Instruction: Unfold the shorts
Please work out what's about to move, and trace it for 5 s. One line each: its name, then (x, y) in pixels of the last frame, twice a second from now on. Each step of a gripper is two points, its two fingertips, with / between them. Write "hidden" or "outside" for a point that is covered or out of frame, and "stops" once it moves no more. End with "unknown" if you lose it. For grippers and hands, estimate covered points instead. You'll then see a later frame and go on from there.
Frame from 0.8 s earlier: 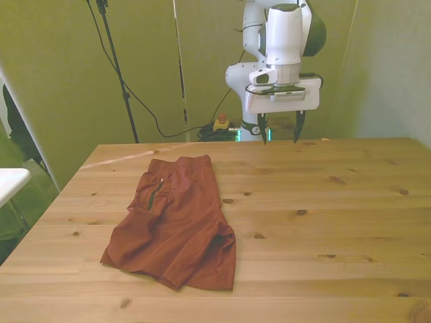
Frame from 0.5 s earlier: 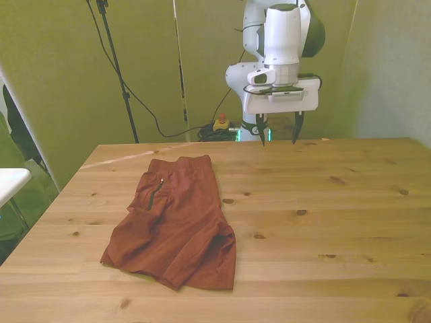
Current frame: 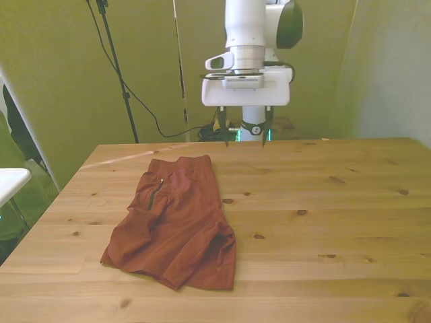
rust-orange shorts: (178, 227) (178, 227) (178, 227) (178, 227) (178, 227) (178, 227) (178, 227) (179, 228) (185, 228) (204, 231) (214, 234)
gripper: (228, 143)/(260, 144) (150, 152)/(181, 155) (125, 174)/(152, 179) (113, 204)/(135, 212) (121, 217)/(142, 226) (129, 225)/(142, 231) (133, 229)/(137, 230) (146, 224)/(146, 224) (229, 219)/(229, 219) (305, 224)/(305, 224) (326, 235)/(326, 235)

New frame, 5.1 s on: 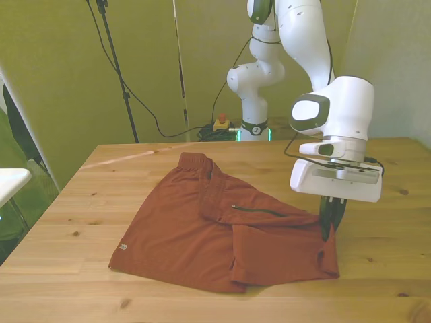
rust-orange shorts: (215, 234) (218, 234) (220, 234) (220, 234) (220, 234) (220, 234) (220, 234) (220, 234) (220, 233) (224, 233) (233, 231)
gripper: (328, 236)/(328, 236) (334, 233)/(334, 233) (306, 192)/(321, 194) (201, 148)/(232, 153) (178, 189)/(213, 190) (192, 206)/(225, 202) (201, 213)/(233, 208) (203, 214)/(225, 211) (210, 213)/(217, 212) (232, 201)/(232, 201) (288, 163)/(288, 163)

